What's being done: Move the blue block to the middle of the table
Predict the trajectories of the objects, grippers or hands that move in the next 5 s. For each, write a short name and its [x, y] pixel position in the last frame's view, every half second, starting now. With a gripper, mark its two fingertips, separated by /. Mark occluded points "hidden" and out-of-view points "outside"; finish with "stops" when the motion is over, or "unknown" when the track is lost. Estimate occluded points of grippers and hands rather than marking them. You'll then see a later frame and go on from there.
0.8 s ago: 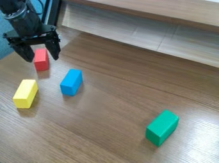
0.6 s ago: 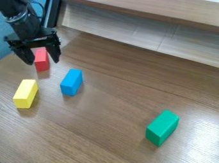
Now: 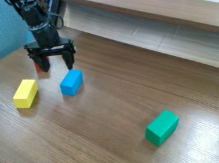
blue block: [71, 82] [71, 82] [71, 82] [71, 82] [70, 82] [87, 74] [110, 73] [118, 72] [115, 78] [111, 86] [108, 91]
robot gripper: [46, 71]/[70, 69] [51, 76]/[75, 75] [57, 79]/[80, 78] [61, 83]/[83, 83] [61, 86]/[79, 86] [78, 77]/[96, 79] [100, 75]/[118, 79] [108, 73]/[125, 78] [107, 73]/[126, 78] [107, 73]/[128, 78] [106, 73]/[130, 78]

